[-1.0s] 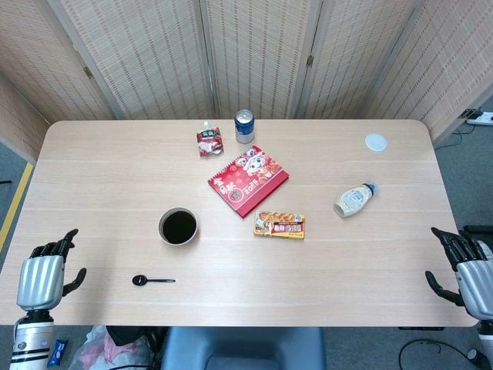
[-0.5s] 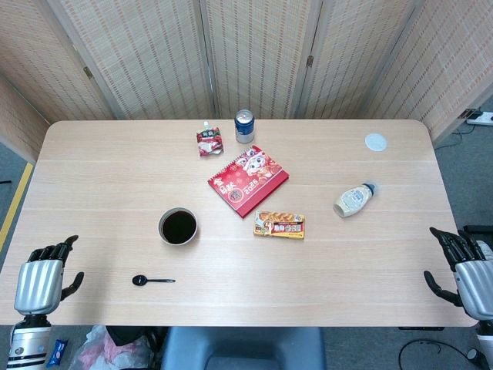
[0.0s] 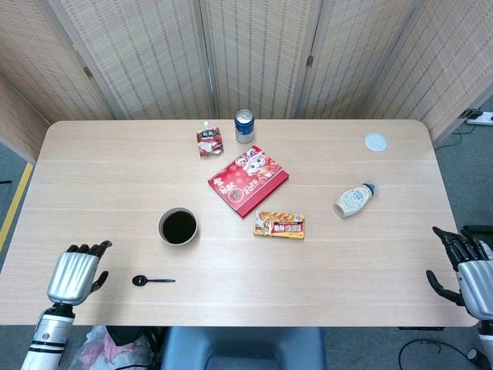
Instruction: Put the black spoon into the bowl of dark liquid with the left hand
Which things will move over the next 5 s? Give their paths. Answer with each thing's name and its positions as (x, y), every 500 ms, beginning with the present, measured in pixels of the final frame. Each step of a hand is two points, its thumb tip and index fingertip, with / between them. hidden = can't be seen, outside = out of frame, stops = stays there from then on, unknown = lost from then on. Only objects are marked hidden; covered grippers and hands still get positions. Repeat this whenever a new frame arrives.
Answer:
black spoon: (152, 281) (152, 281) (152, 281) (152, 281) (152, 281) (152, 281) (150, 279) (149, 276) (149, 261) (156, 239) (180, 232)
left hand: (106, 272)/(111, 244) (138, 281)/(144, 263) (158, 287)/(164, 268) (166, 287)/(171, 270) (167, 285)/(172, 272) (169, 283)/(171, 274) (167, 281)/(169, 275) (165, 280)/(167, 274) (164, 266)/(164, 259) (170, 241)/(169, 234) (194, 232)/(194, 226)

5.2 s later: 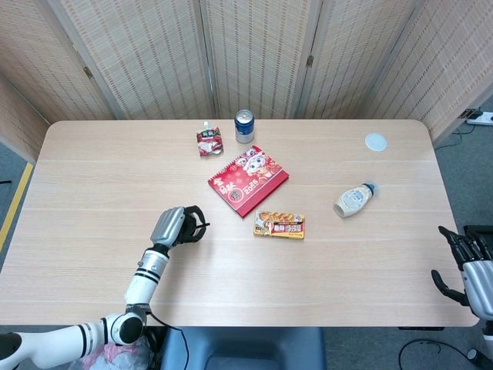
left hand: (203, 229)/(203, 223) (203, 226)/(202, 220) (202, 229)/(201, 223) (203, 229)/(201, 223) (195, 226)/(194, 220) (196, 226)/(195, 220) (200, 227)/(199, 221) (195, 230)/(194, 224) (203, 227)/(202, 220) (194, 225)/(193, 218) (186, 233)/(183, 210)
right hand: (434, 271)/(439, 227) (435, 271)/(441, 227) (436, 271)/(443, 227) stops

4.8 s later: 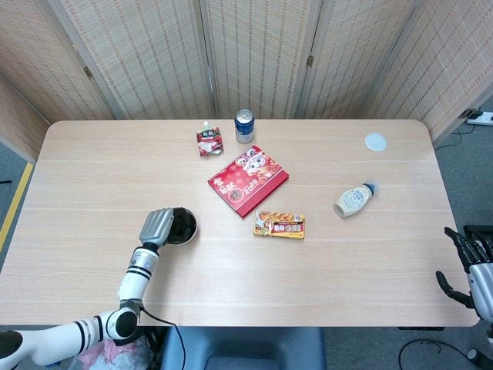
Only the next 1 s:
black spoon: (177, 230) (185, 237) (185, 237)
left hand: (190, 230)/(189, 222) (182, 237)/(175, 192) (126, 240)/(118, 196)

